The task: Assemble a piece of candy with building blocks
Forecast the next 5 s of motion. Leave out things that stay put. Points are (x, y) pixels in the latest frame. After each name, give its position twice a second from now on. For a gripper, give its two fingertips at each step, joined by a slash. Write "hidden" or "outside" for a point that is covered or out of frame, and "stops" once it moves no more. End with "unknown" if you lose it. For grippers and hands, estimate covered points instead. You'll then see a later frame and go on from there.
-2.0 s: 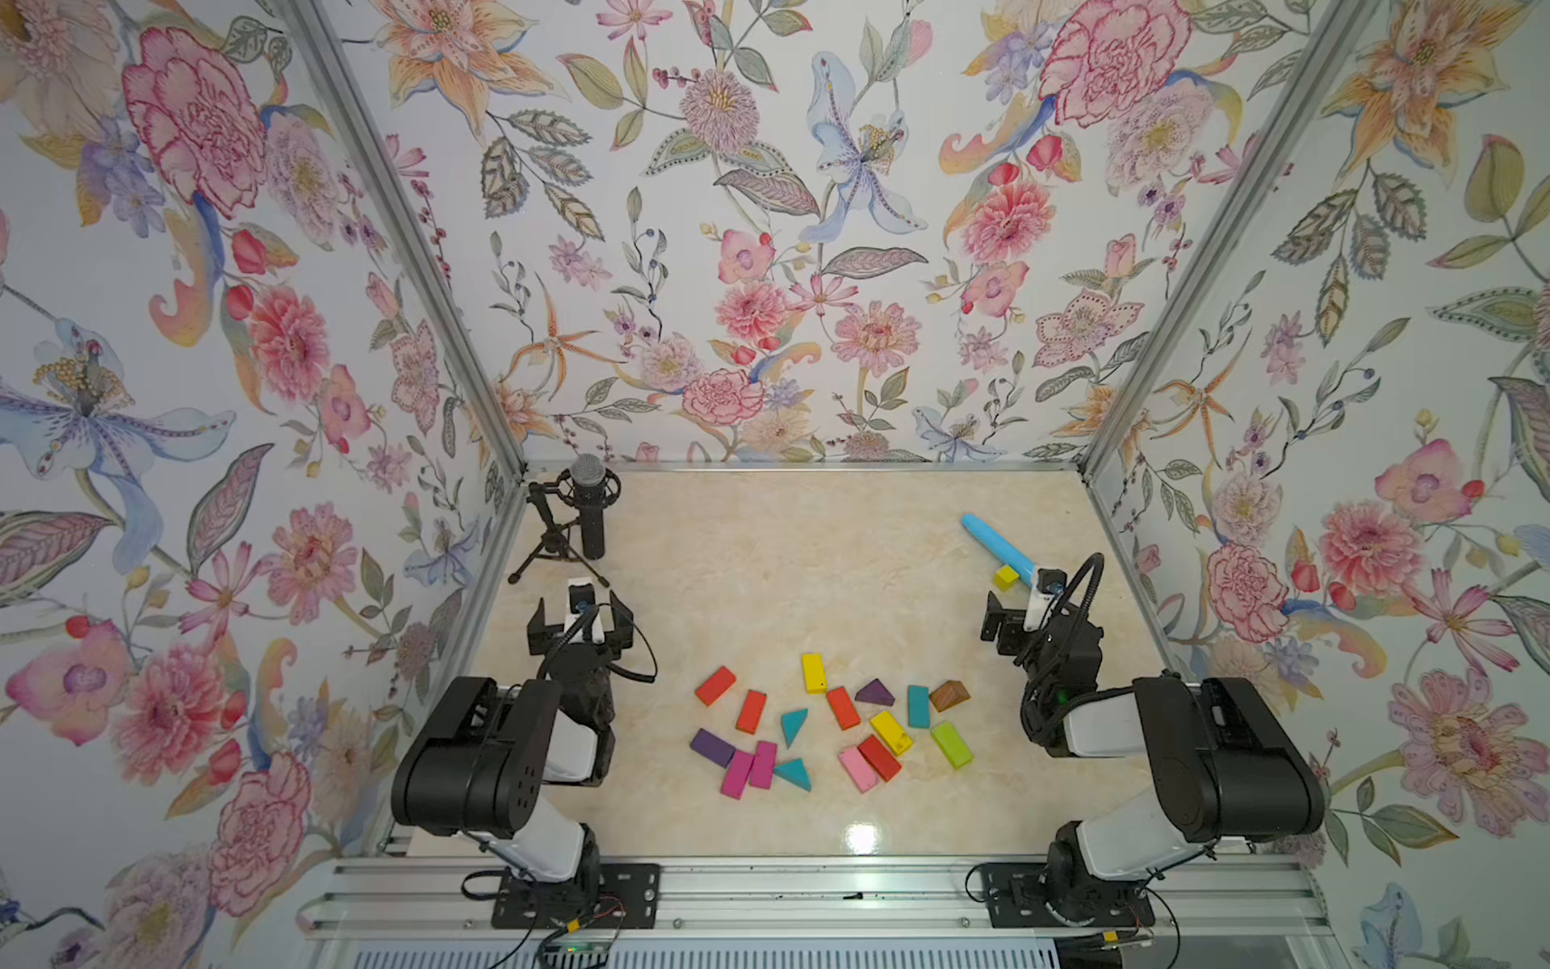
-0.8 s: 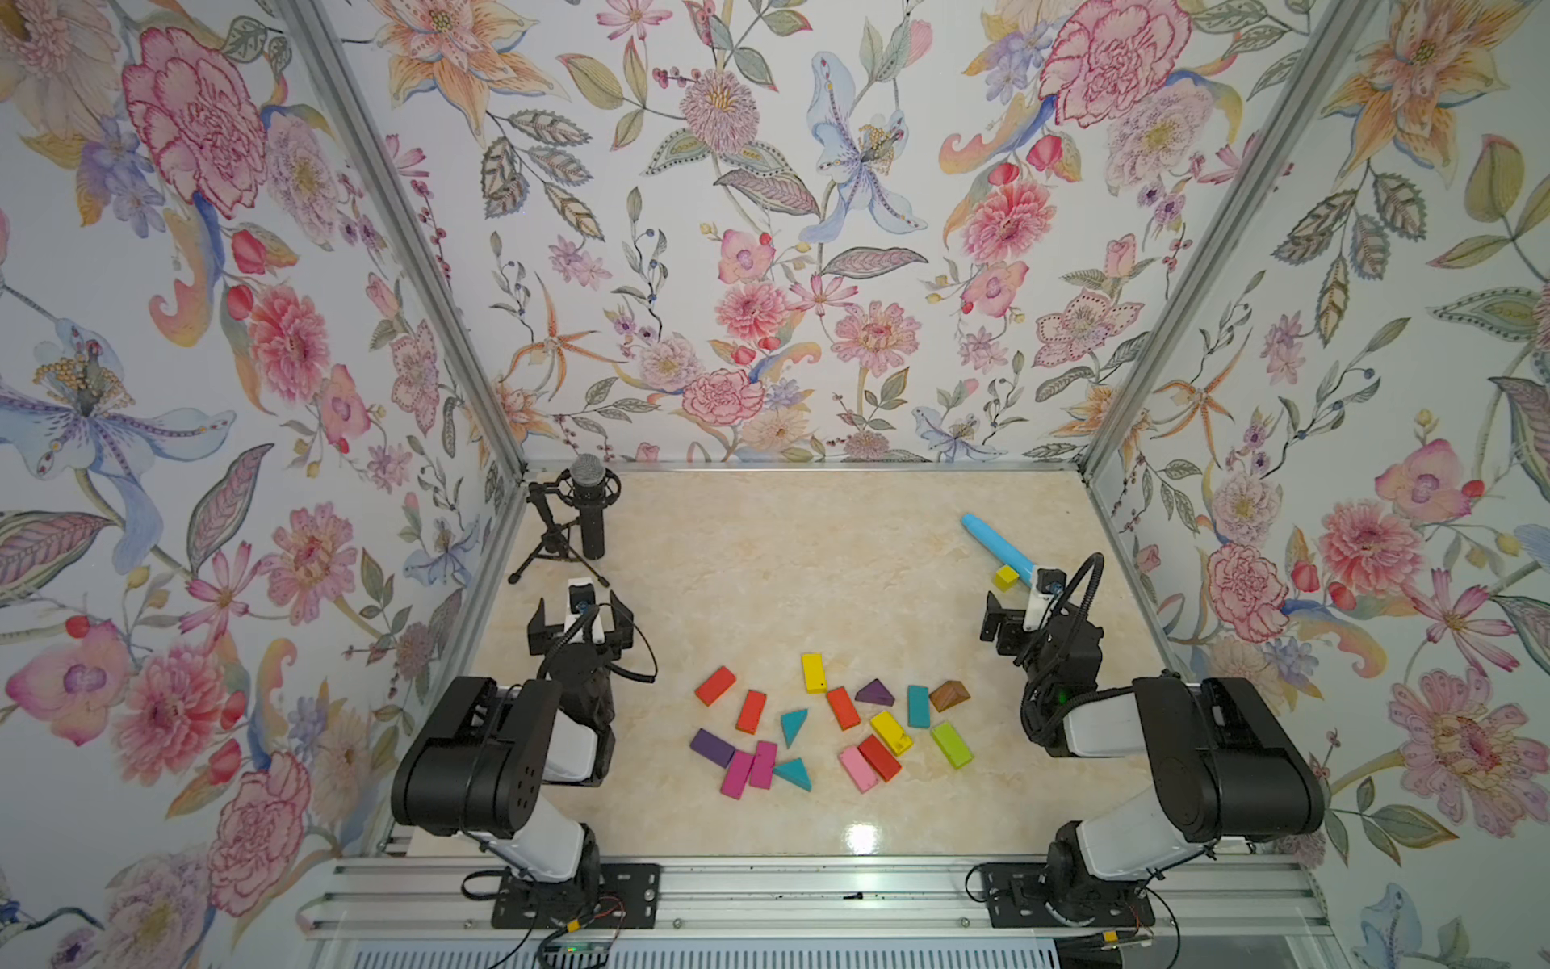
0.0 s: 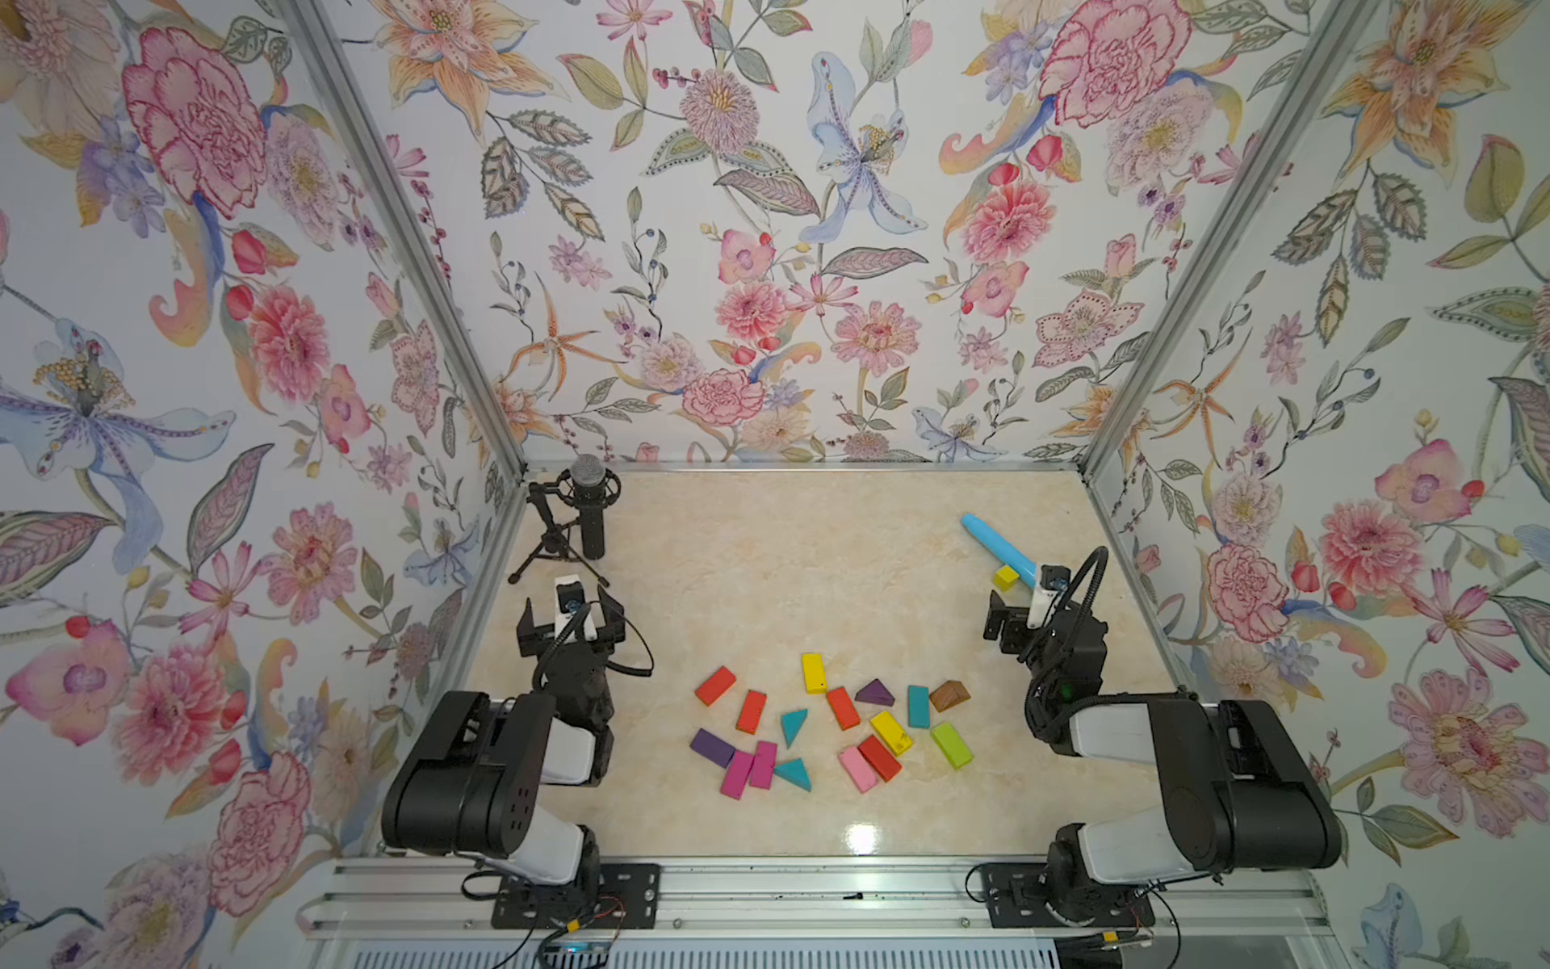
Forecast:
robot's left gripper: (533, 600)/(600, 589) (578, 544)/(647, 531) (704, 655)/(763, 662) (698, 672)/(757, 681) (689, 673)/(731, 678) (704, 676)/(723, 679) (733, 625)/(751, 621) (723, 626)/(762, 618) (758, 637)/(794, 630) (780, 625)/(815, 617) (762, 627)/(804, 627)
robot's right gripper: (993, 594)/(1056, 598) (981, 580)/(1045, 586) (851, 679)/(906, 667) (822, 686)/(871, 672) (819, 685)/(867, 669) (834, 664)/(881, 649) (847, 649)/(894, 637) (855, 641)/(903, 630) stops

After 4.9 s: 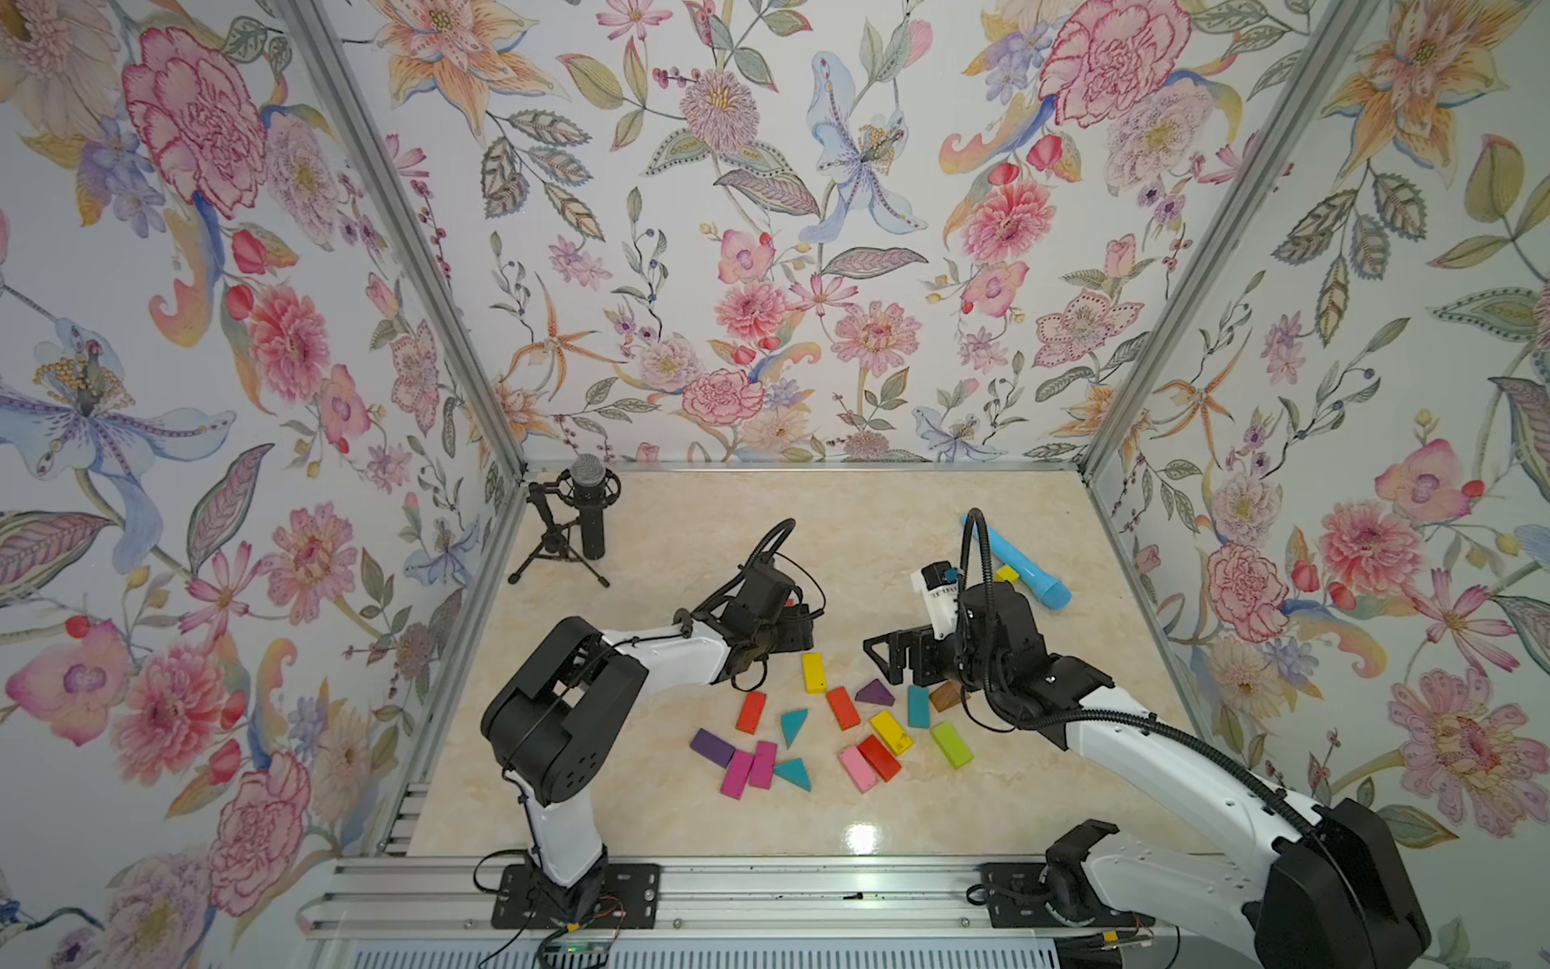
robot's left gripper: (774, 626)/(814, 623) (736, 681)/(775, 691) (743, 698)/(761, 704) (721, 649)/(739, 646) (710, 633)/(747, 623) (729, 642)/(765, 634) (752, 626)/(786, 618) (735, 580)/(789, 594) (737, 596)/(779, 623) (744, 600)/(773, 618) (713, 598)/(744, 613)

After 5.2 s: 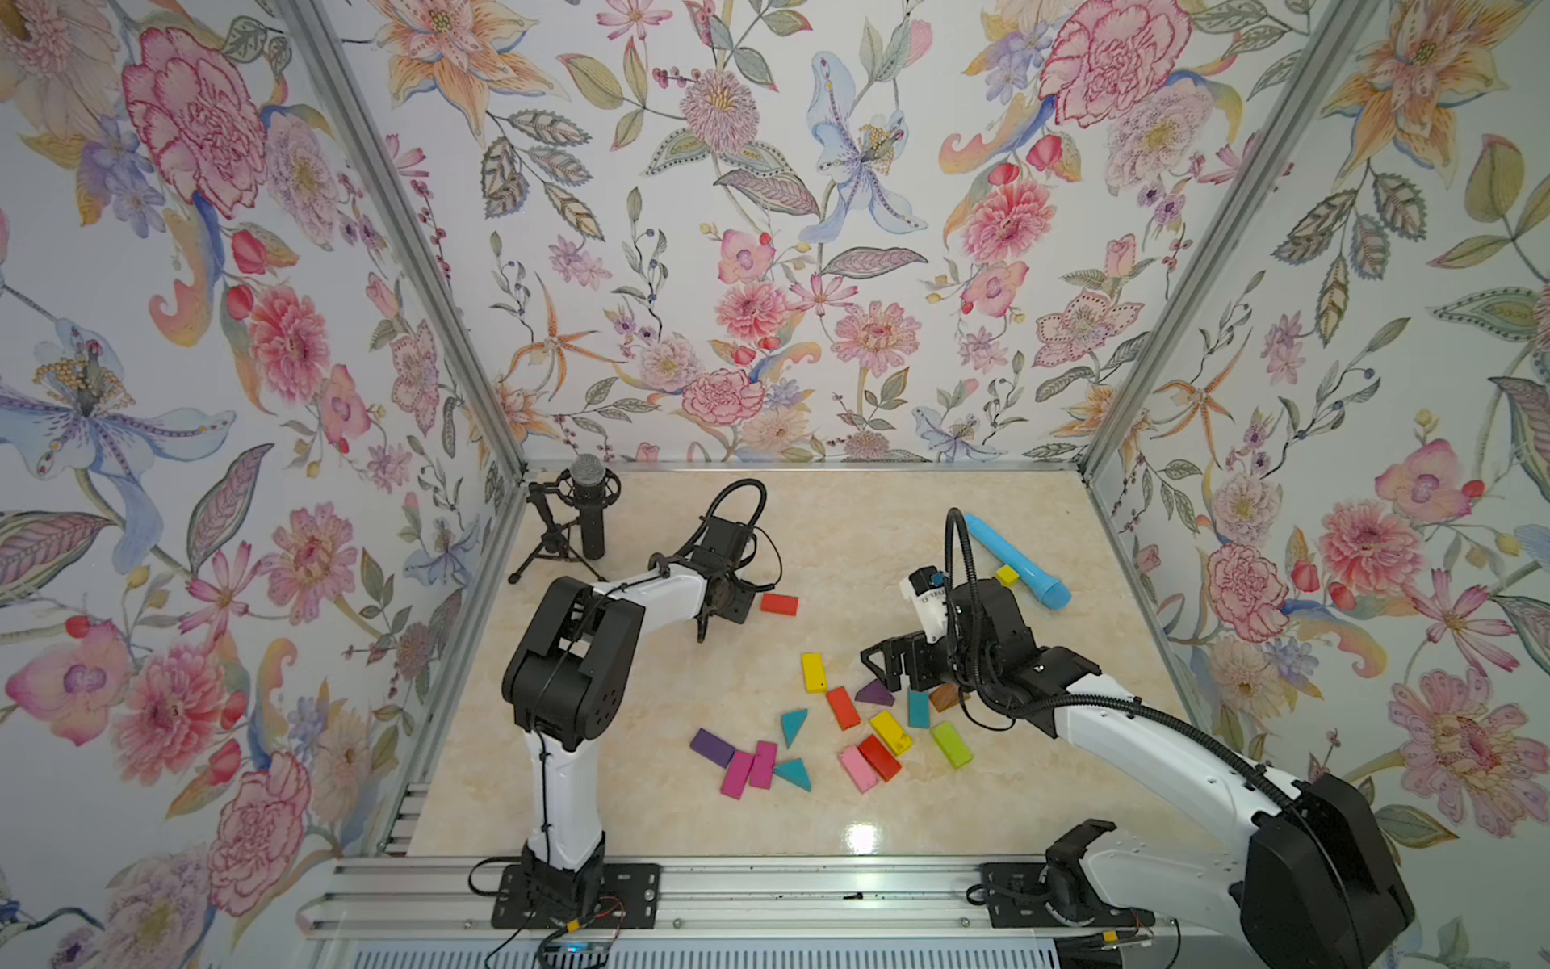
yellow rectangular block: (814, 671) (814, 671) (814, 671) (814, 671) (814, 671) hidden hidden hidden hidden (714, 625) hidden
robot's left gripper: (711, 590)/(743, 602) (715, 585)/(749, 596) (709, 583)/(761, 595) (702, 647)/(759, 657) (691, 686)/(748, 690) (677, 680)/(734, 679) (644, 679)/(700, 668) (637, 680)/(691, 666) (636, 684)/(690, 669) (633, 681)/(687, 667) (621, 689)/(672, 667)
robot's right gripper: (863, 656)/(911, 642) (862, 655)/(910, 642) (862, 657)/(910, 643) (845, 685)/(896, 667) (793, 669)/(834, 654) (794, 675)/(812, 666) (755, 656)/(768, 644) (694, 630)/(703, 616) (703, 633)/(713, 615) (712, 652)/(732, 619) (688, 746)/(714, 708)

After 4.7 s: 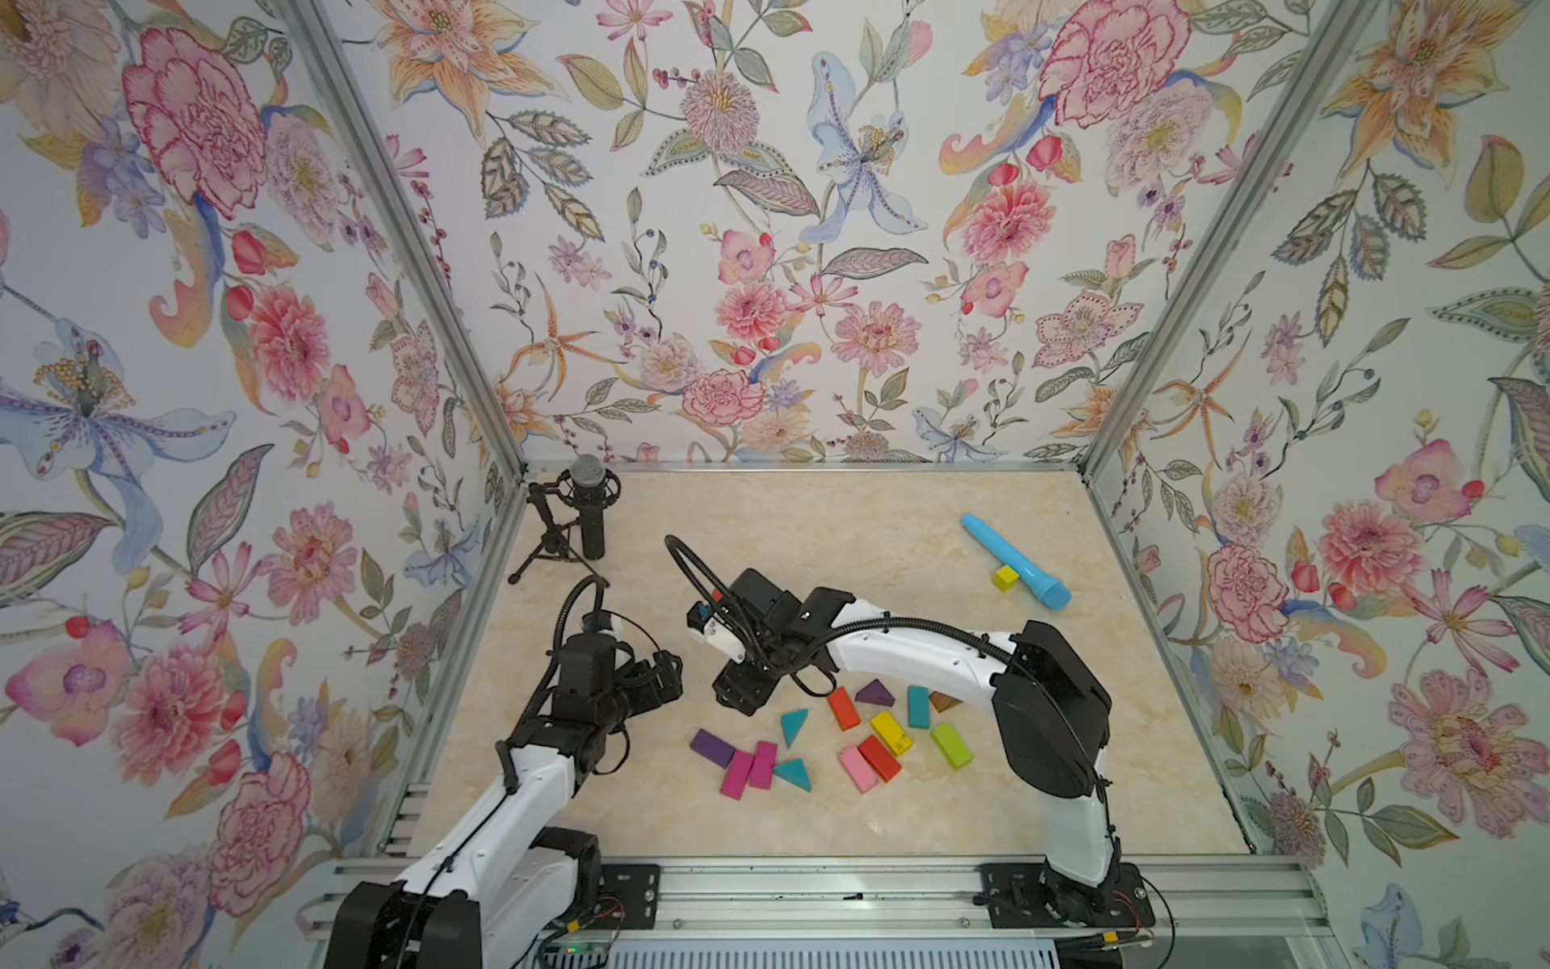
purple rectangular block: (712, 746) hidden hidden hidden hidden hidden hidden hidden hidden (775, 630) (775, 630)
robot's left gripper: (627, 681)/(680, 662) (613, 693)/(664, 669) (603, 702)/(654, 674) (596, 702)/(648, 674) (596, 701)/(648, 673) (612, 696)/(665, 674) (627, 681)/(680, 664) (627, 677)/(681, 660) (637, 680)/(688, 664) (626, 696)/(671, 669) (625, 703)/(668, 674)
robot's right gripper: (721, 699)/(746, 662) (683, 747)/(708, 711) (686, 755)/(707, 724) (694, 760)/(712, 732) (704, 750)/(714, 733) (756, 653)/(766, 639) (763, 637)/(770, 622) (759, 645)/(772, 615) (745, 694)/(764, 649) (732, 793)/(744, 742) (731, 810)/(737, 759)

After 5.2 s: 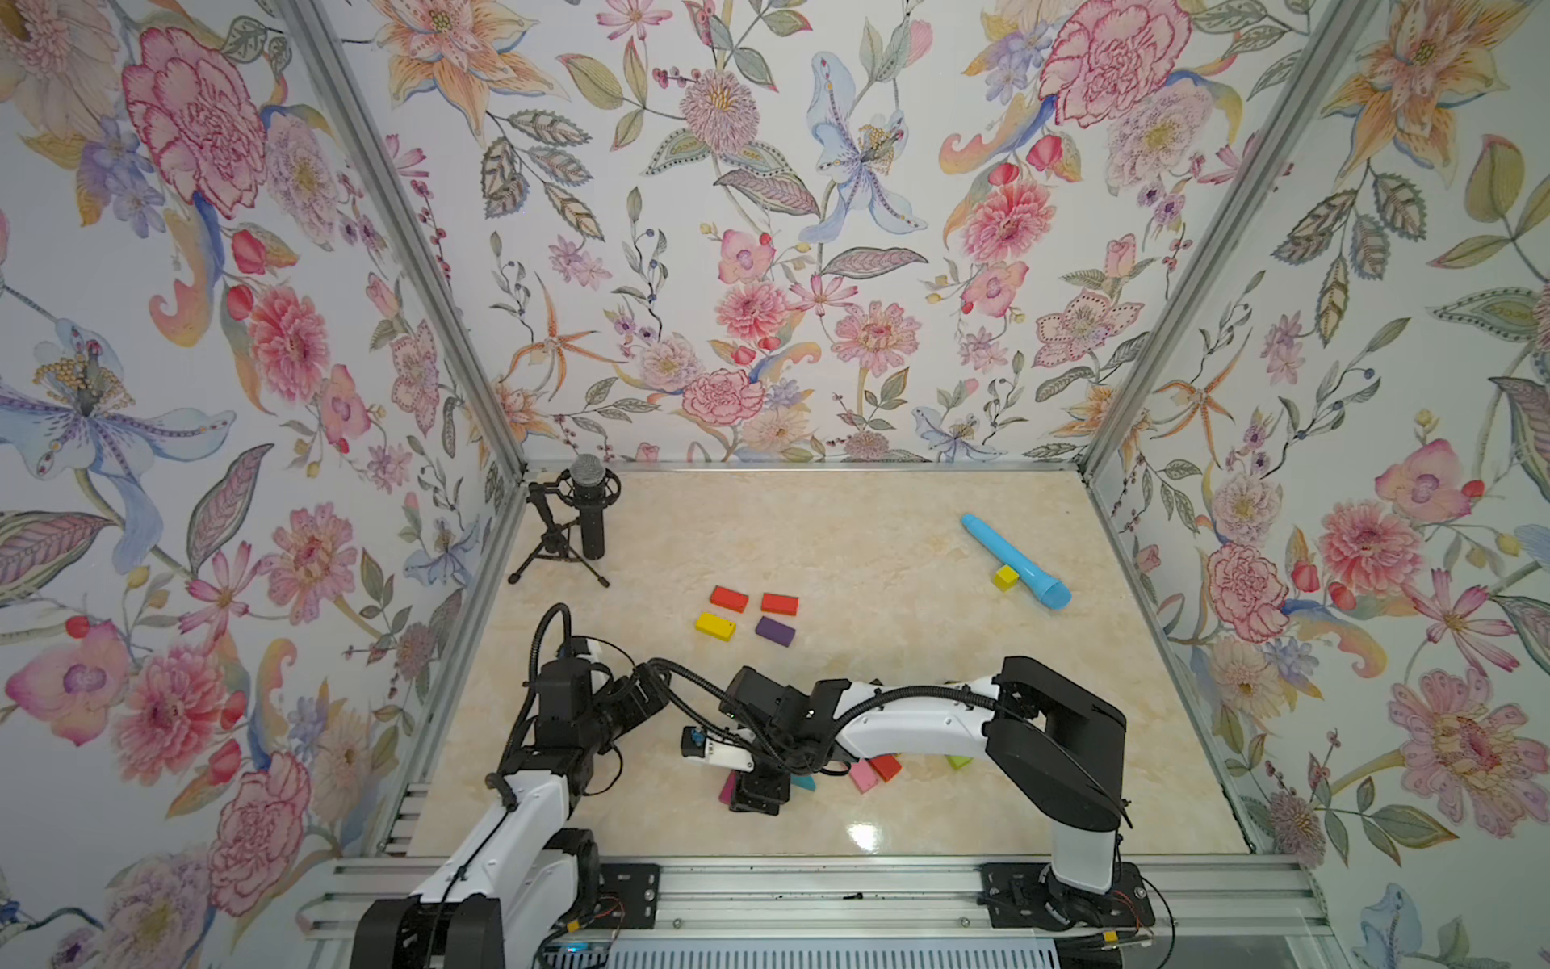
magenta rectangular block: (736, 780) (731, 770) (736, 722) hidden hidden (741, 717) (724, 698) (706, 662) stops
robot's left gripper: (625, 703)/(668, 674) (624, 702)/(667, 673) (623, 706)/(666, 676) (622, 701)/(666, 672) (617, 700)/(660, 670) (615, 700)/(659, 669) (612, 692)/(655, 662) (613, 694)/(656, 664) (613, 694)/(656, 664) (618, 698)/(662, 669) (656, 698)/(706, 683)
robot's right gripper: (733, 809)/(738, 758) (734, 793)/(738, 749) (730, 747)/(748, 711) (730, 740)/(751, 693) (723, 749)/(730, 705) (738, 735)/(745, 701) (733, 714)/(738, 696) (700, 671)/(708, 656) (699, 672)/(713, 644) (729, 715)/(746, 678) (747, 778)/(763, 738)

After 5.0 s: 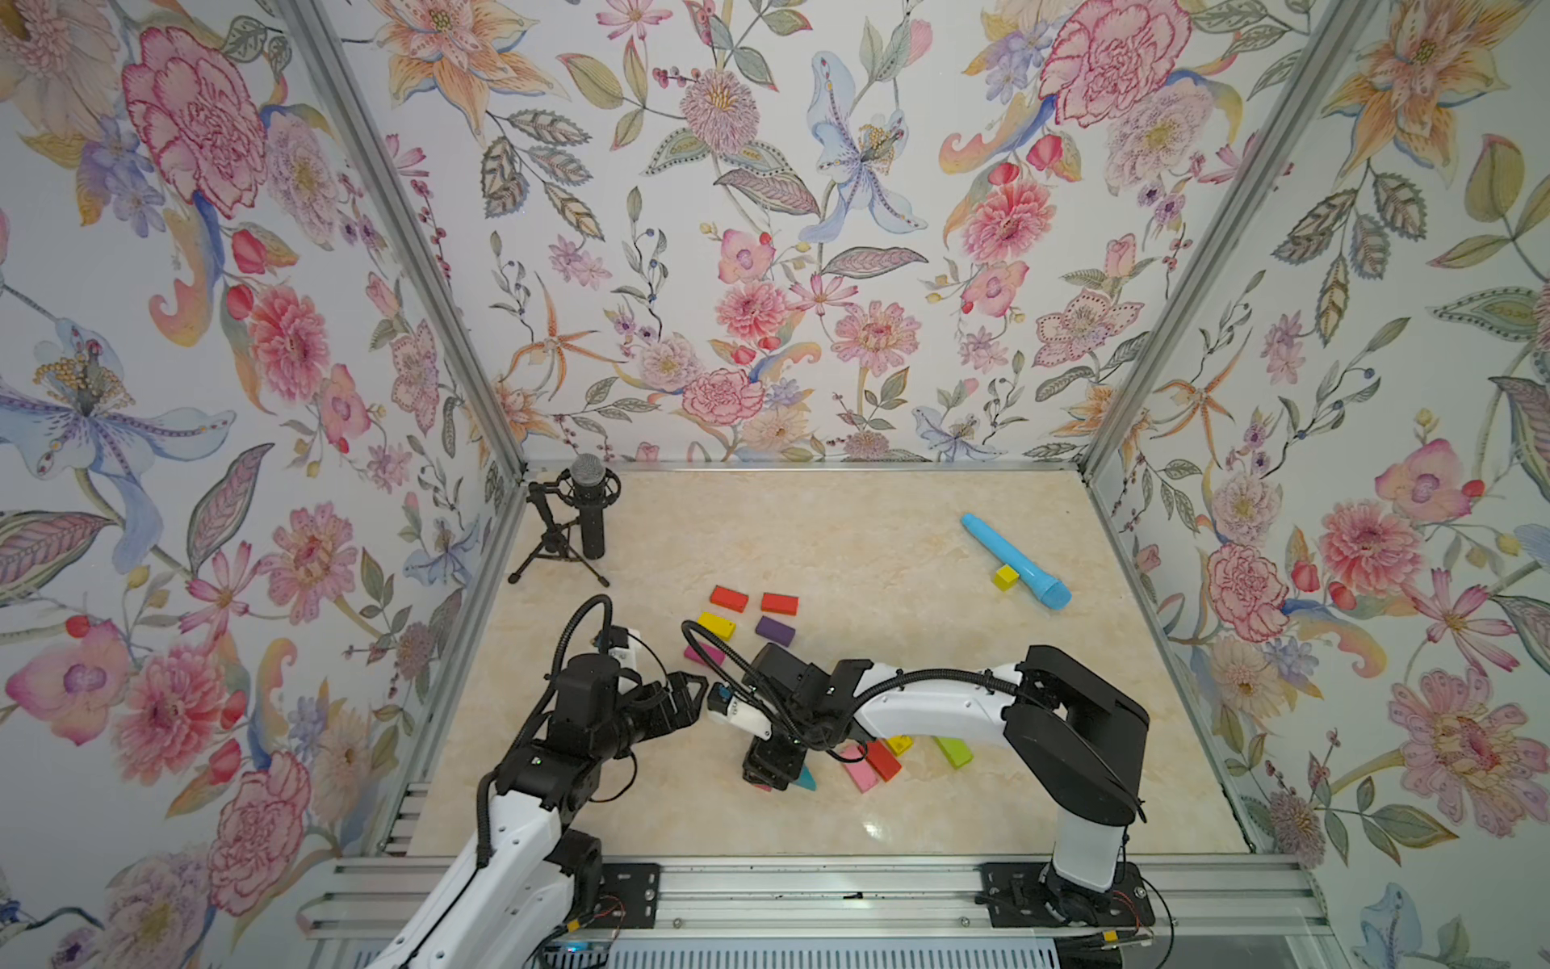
magenta rectangular block: (768, 768) (773, 756) (778, 744) (780, 739) (780, 739) hidden hidden hidden hidden hidden hidden
robot's left gripper: (656, 698)/(706, 683) (660, 728)/(712, 712) (719, 712)/(769, 711) (770, 698)/(811, 704) (768, 715)/(804, 723) (772, 727)/(793, 733) (770, 690)/(788, 686) (755, 666)/(771, 658) (756, 659)/(782, 646) (777, 675)/(804, 663) (796, 672)/(821, 659)
robot's right gripper: (747, 778)/(763, 738) (769, 765)/(785, 724) (810, 743)/(835, 708) (844, 694)/(879, 670) (851, 696)/(889, 673) (854, 694)/(892, 670) (858, 689)/(897, 664) stops

